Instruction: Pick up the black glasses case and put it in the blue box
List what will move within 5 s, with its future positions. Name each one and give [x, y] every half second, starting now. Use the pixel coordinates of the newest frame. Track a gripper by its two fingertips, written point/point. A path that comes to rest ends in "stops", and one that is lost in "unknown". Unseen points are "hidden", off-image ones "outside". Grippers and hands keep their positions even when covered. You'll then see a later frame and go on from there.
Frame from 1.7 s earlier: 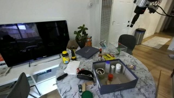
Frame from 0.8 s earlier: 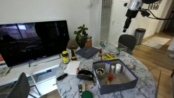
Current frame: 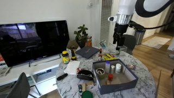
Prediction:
black glasses case: [85, 75] [85, 75] [85, 75] [85, 75] [85, 75] [85, 75] [85, 75] [83, 71] [79, 59] [85, 52] [88, 51]
gripper: [114, 44]/[117, 50] [103, 59]/[108, 67] [87, 65]/[88, 74] [85, 65]/[86, 73] [83, 65]/[82, 72] [83, 66]/[83, 71] [85, 69]/[85, 72] [83, 70]/[83, 70] [78, 57]/[78, 57] [86, 50]/[86, 50] [86, 50]/[86, 50]

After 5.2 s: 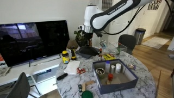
black glasses case: [88, 51] [102, 50] [107, 52] [114, 57] [120, 61] [124, 65] [122, 68] [118, 71] [114, 74] [111, 77] [110, 79]
gripper: [87, 49]/[87, 49] [99, 48]/[99, 49] [104, 50]/[104, 50] [109, 53]/[109, 54] [118, 62]/[119, 62] [118, 63]/[119, 63] [116, 64]/[117, 65] [111, 67]/[112, 67] [107, 68]/[108, 69] [106, 72]/[106, 72] [105, 75]/[105, 76]

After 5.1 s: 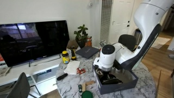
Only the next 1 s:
gripper: [104, 76]/[104, 76] [104, 76]/[104, 77] [103, 70]/[107, 76]

